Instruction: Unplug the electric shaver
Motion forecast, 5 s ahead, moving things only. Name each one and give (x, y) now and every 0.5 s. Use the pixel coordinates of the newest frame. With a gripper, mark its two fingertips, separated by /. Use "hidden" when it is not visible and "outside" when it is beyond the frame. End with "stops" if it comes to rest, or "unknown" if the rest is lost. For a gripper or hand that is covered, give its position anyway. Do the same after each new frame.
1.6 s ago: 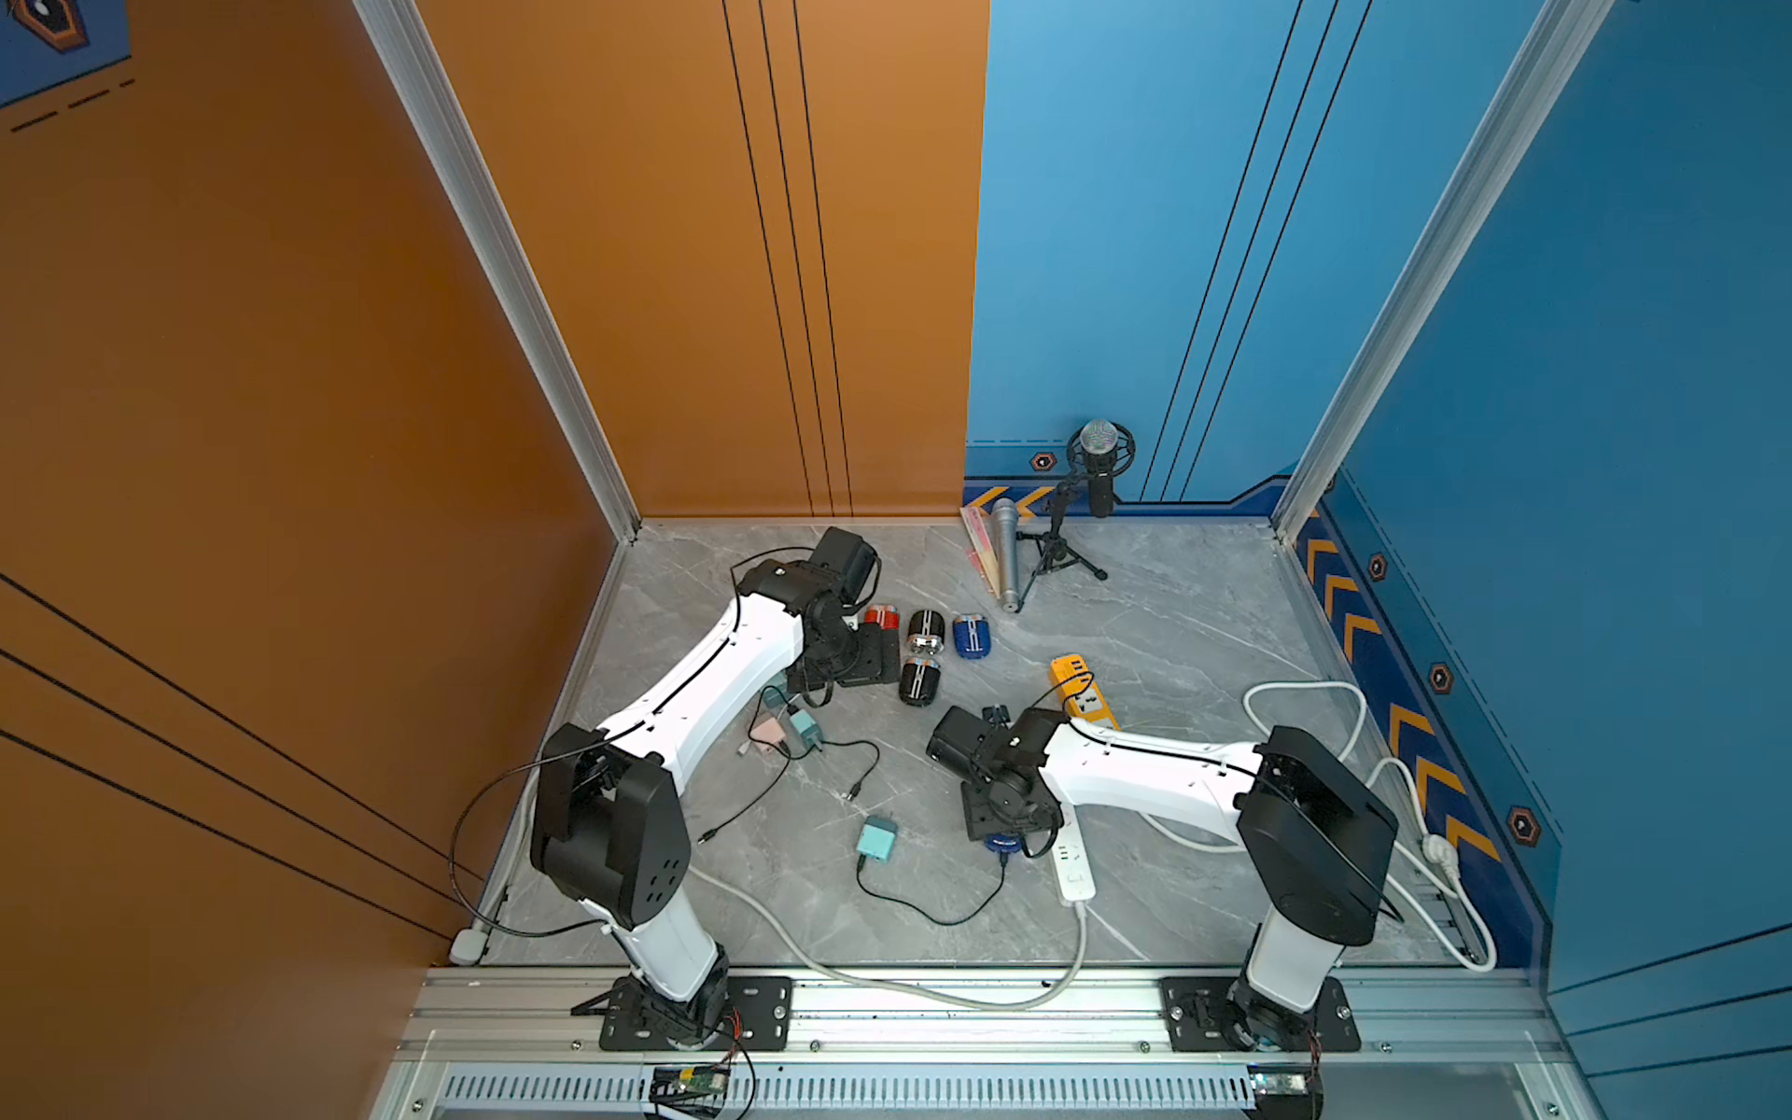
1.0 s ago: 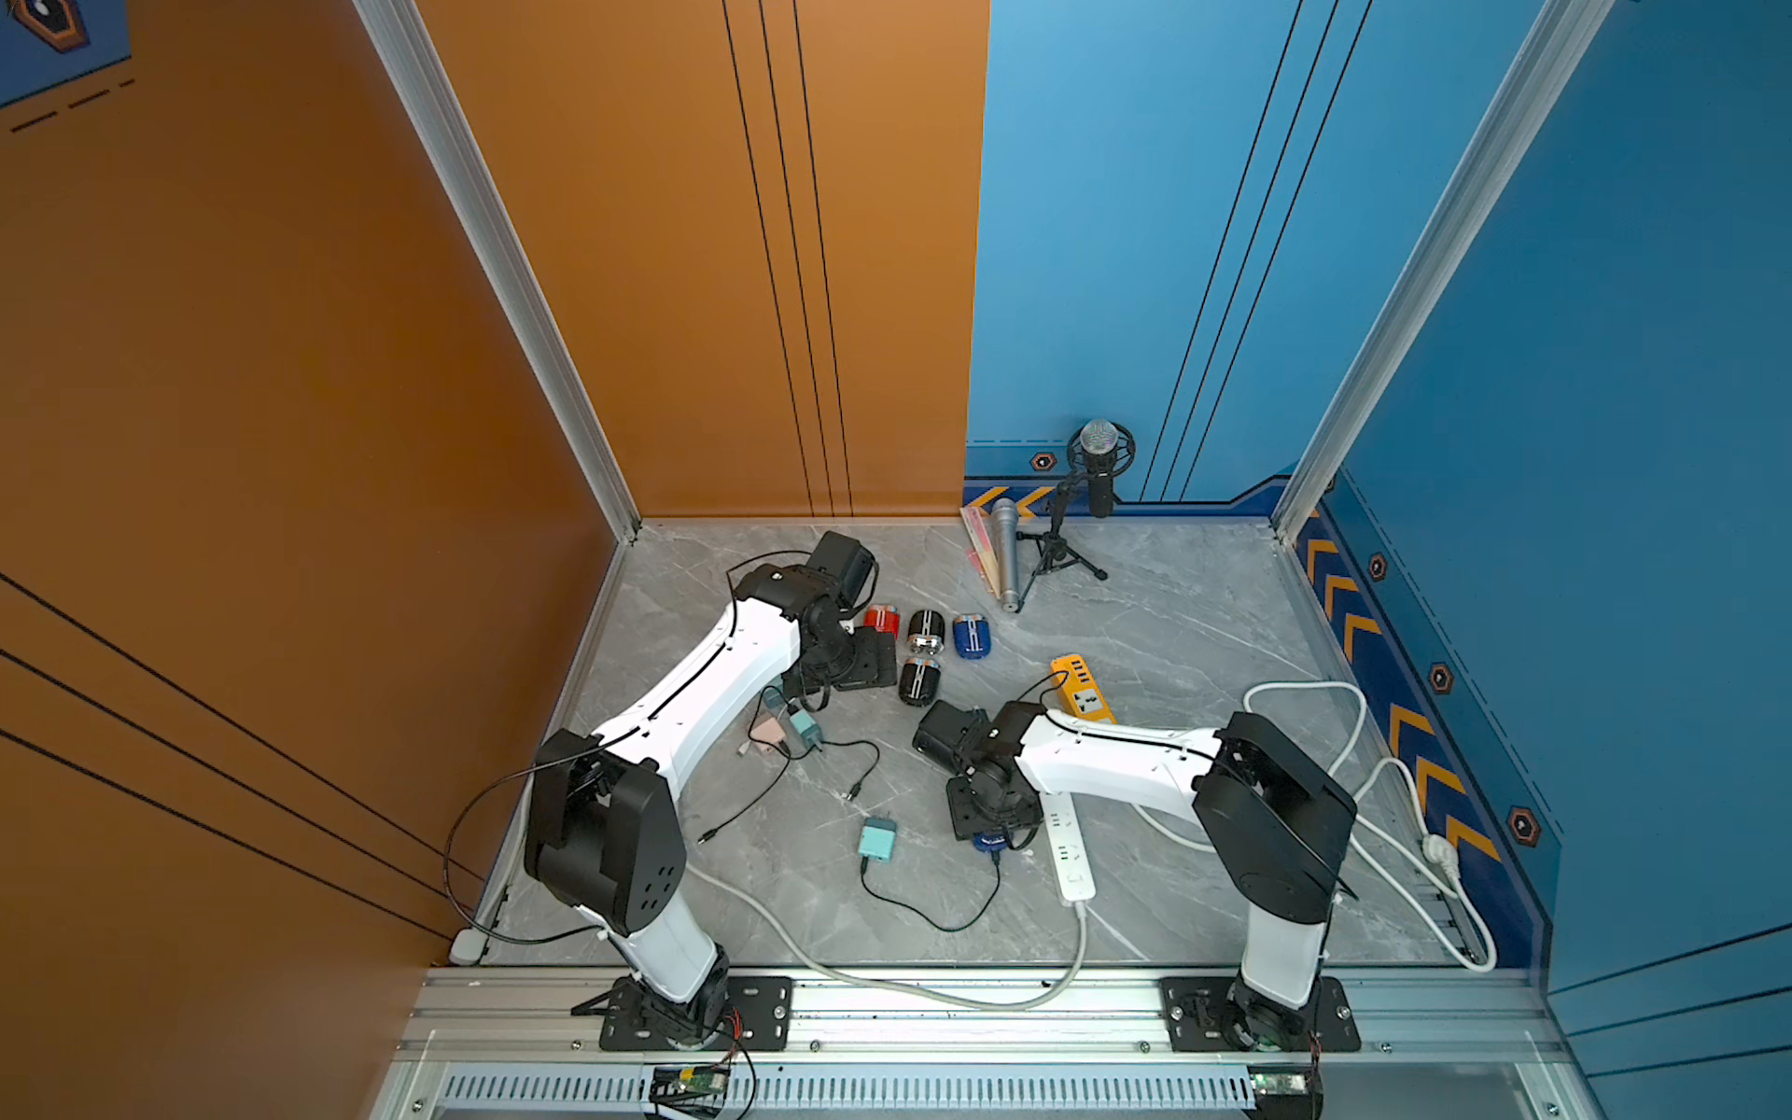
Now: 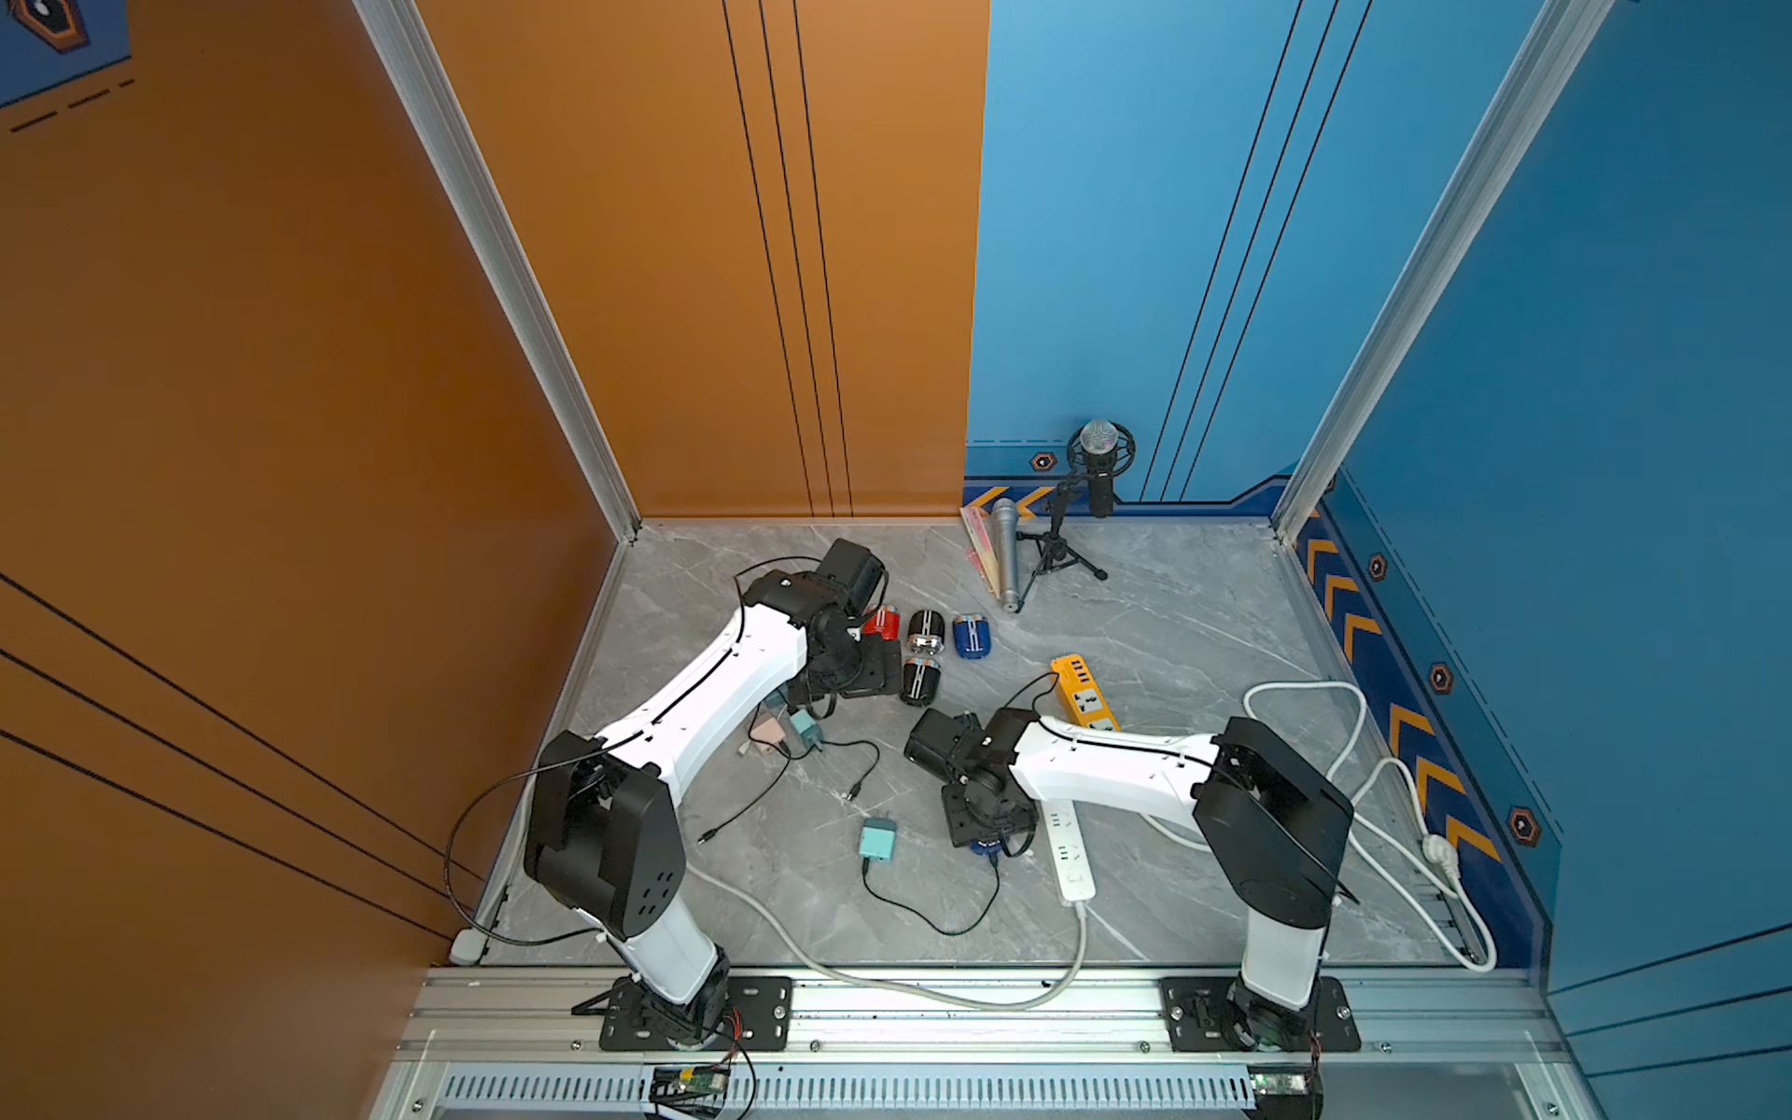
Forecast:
blue electric shaver: (983, 834) (976, 798) (969, 762) (960, 742) (958, 731) (958, 727) (959, 724) (964, 715) (974, 697) (984, 678) (986, 682)
black charging cable: (938, 916) (938, 889) (938, 862) (932, 852) (926, 847) (923, 844) (920, 843) (914, 843) (903, 844) (893, 845) (888, 848)
robot's left gripper: (826, 693)/(894, 686) (826, 694)/(892, 686) (850, 737)/(900, 732) (900, 772)/(935, 769) (938, 772)/(966, 772) (959, 762)/(976, 762) (969, 757)/(974, 757) (973, 756)/(977, 756) (979, 772)/(983, 772) (954, 765)/(957, 766) (927, 756)/(931, 756)
robot's right gripper: (964, 831)/(1003, 821) (959, 821)/(1000, 811) (949, 754)/(989, 752) (937, 723)/(976, 727) (935, 714)/(974, 722) (934, 710)/(972, 720) (937, 706)/(975, 718) (944, 703)/(980, 717) (959, 682)/(994, 699) (970, 666)/(1006, 681) (968, 687)/(1005, 687)

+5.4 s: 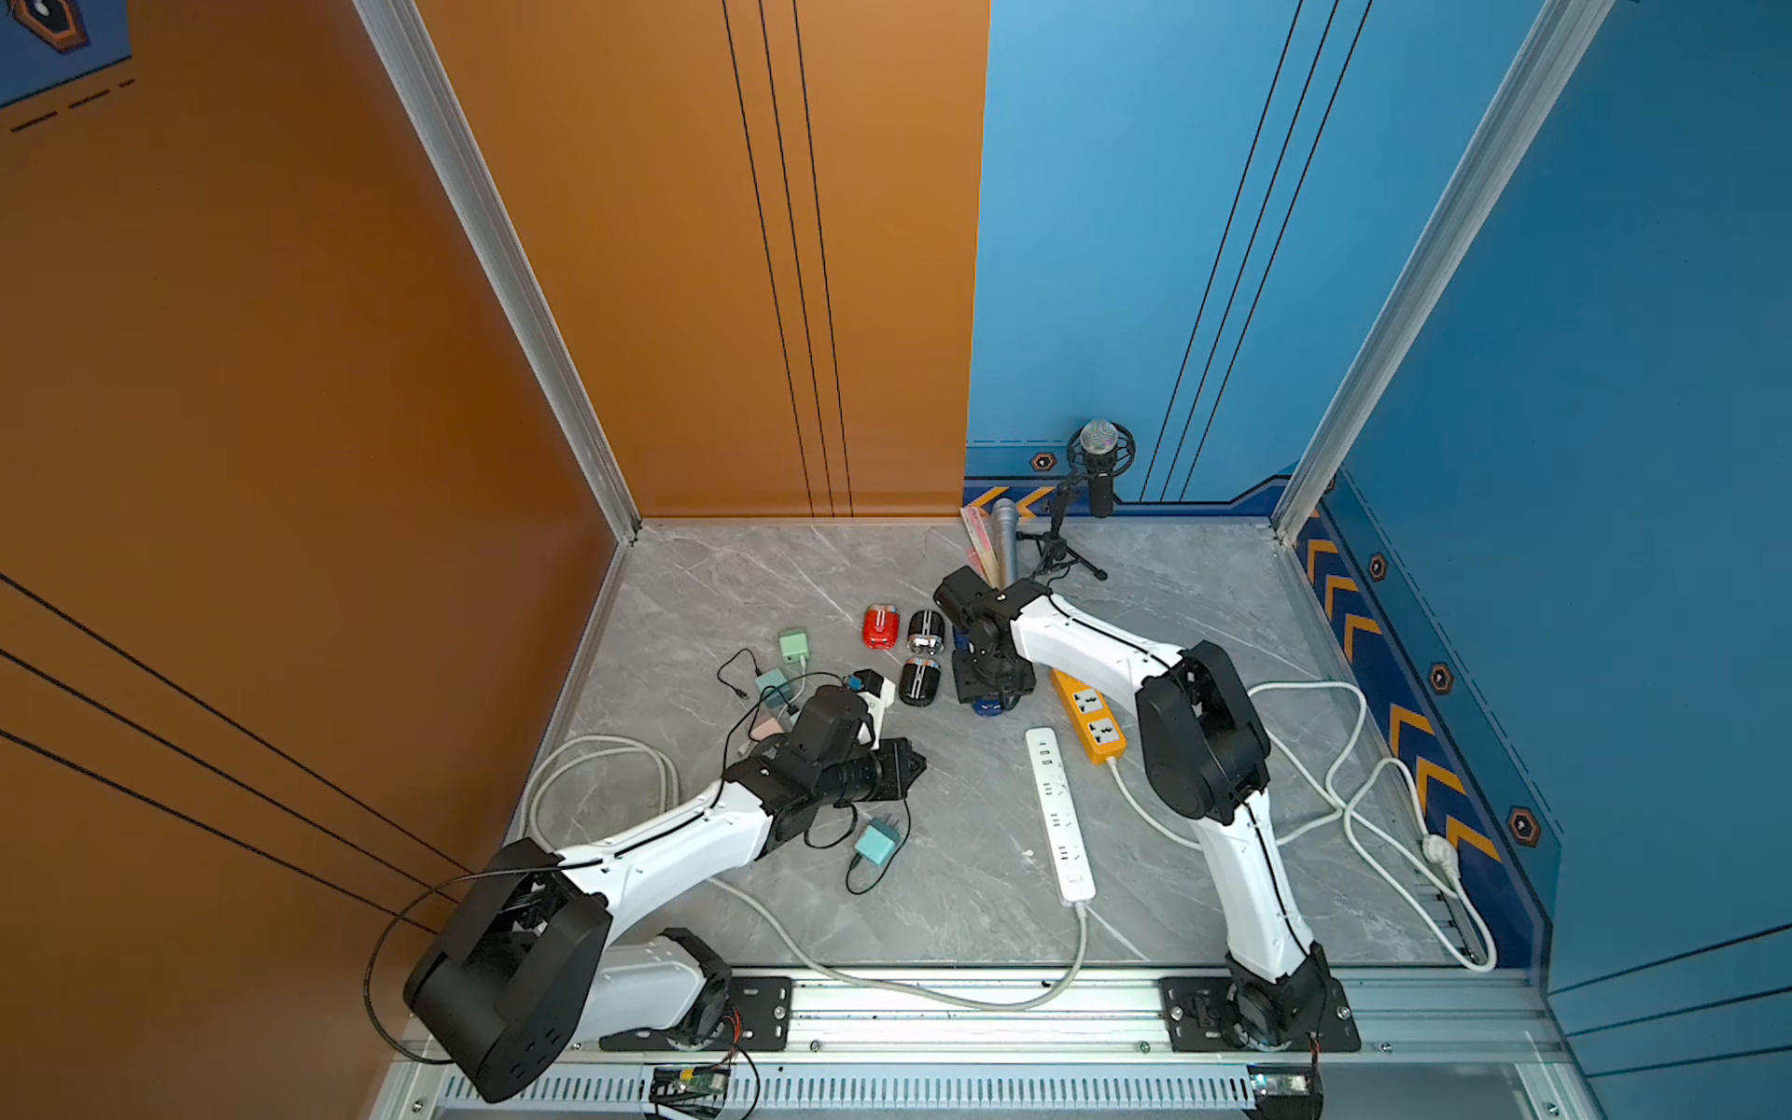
teal charger block: (876, 843) (876, 843) (876, 843) hidden hidden (849, 829) (774, 788) (763, 763) stops
black charging cable: (885, 851) (889, 858) (916, 876) (916, 876) (917, 875) (914, 872) (847, 842) (835, 824) stops
robot's left gripper: (920, 764)/(924, 764) (919, 779)/(924, 779) (888, 789)/(937, 796) (848, 835)/(908, 852) (862, 843)/(900, 856) (836, 828)/(868, 833) (756, 793)/(788, 788) (750, 764)/(780, 763) (742, 763)/(791, 759) (724, 703)/(794, 695) (680, 726)/(752, 716)
robot's right gripper: (969, 694)/(1005, 689) (965, 698)/(1009, 689) (968, 672)/(1018, 662) (999, 681)/(1052, 674) (1000, 674)/(1053, 668) (996, 673)/(1049, 668) (1015, 653)/(1069, 651) (1031, 661)/(1085, 660) (1034, 665)/(1088, 665) (1085, 647)/(1144, 651) (1190, 682)/(1264, 697)

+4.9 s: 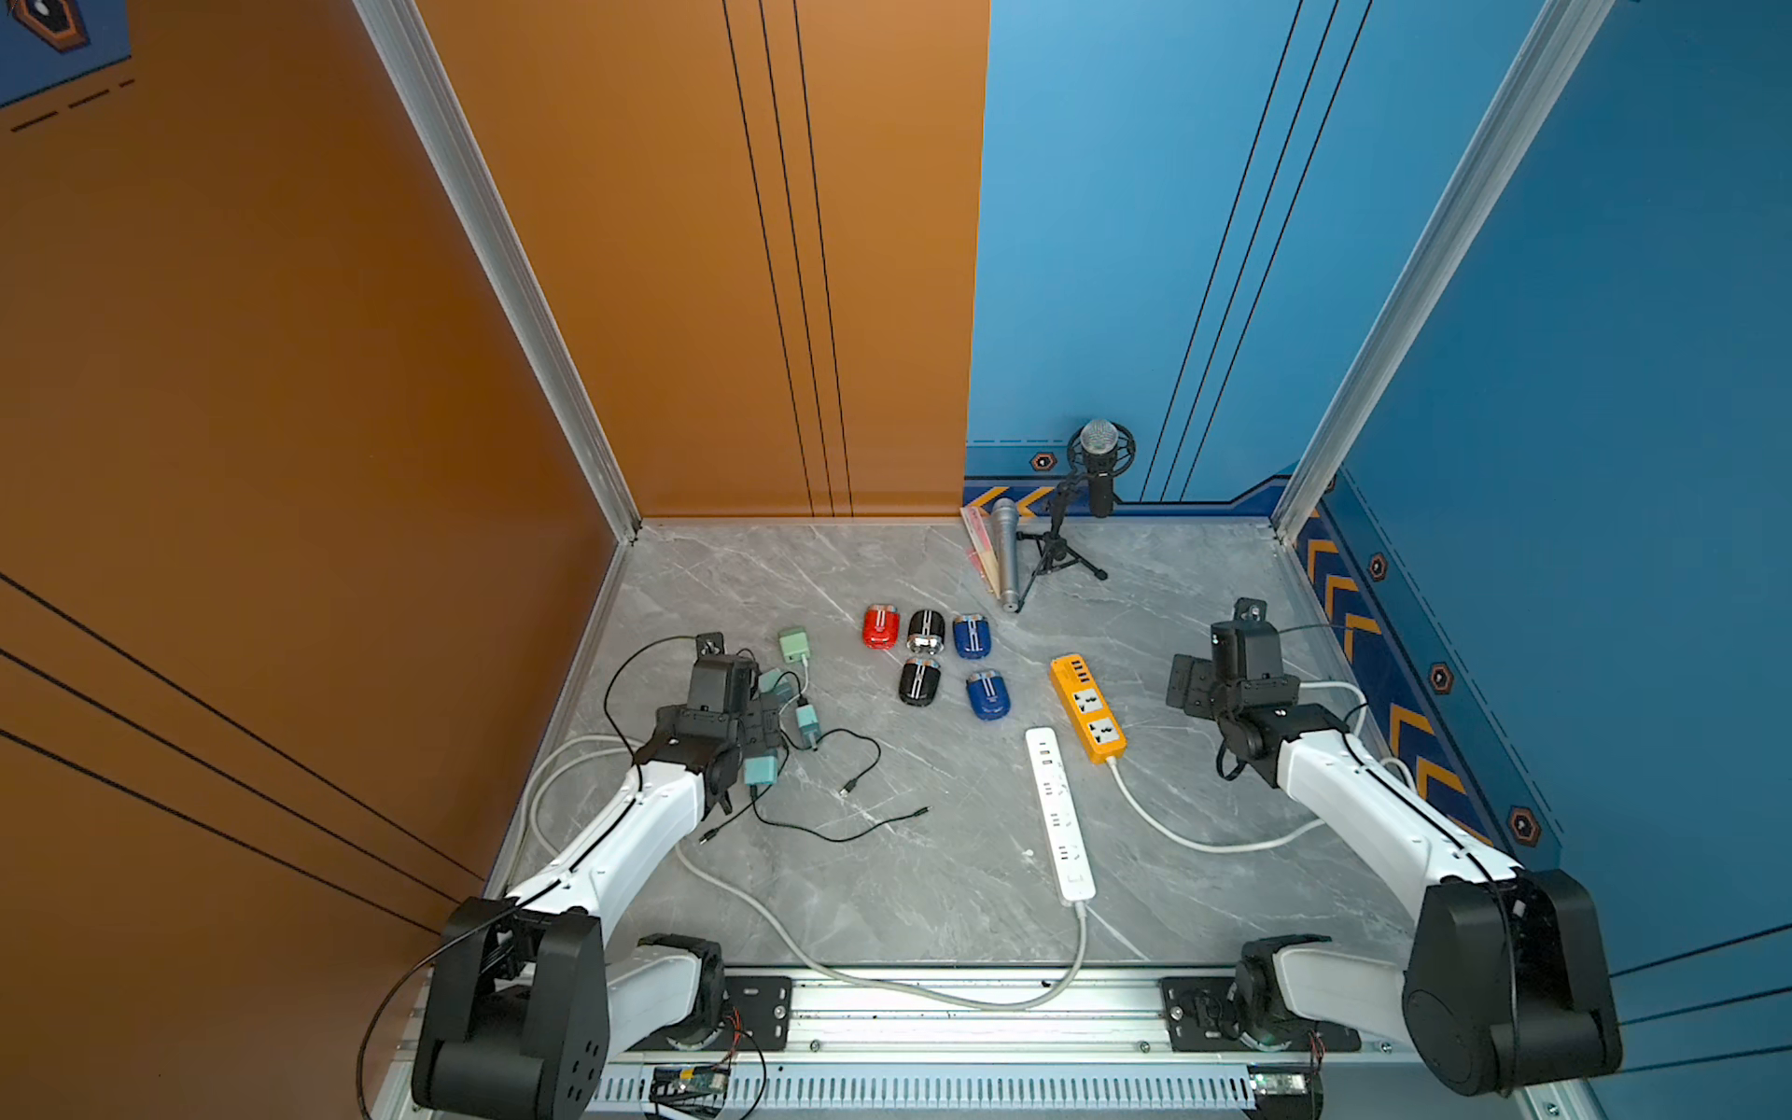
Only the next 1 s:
robot's left gripper: (686, 720)/(758, 710) (689, 692)/(757, 684) (698, 677)/(766, 672)

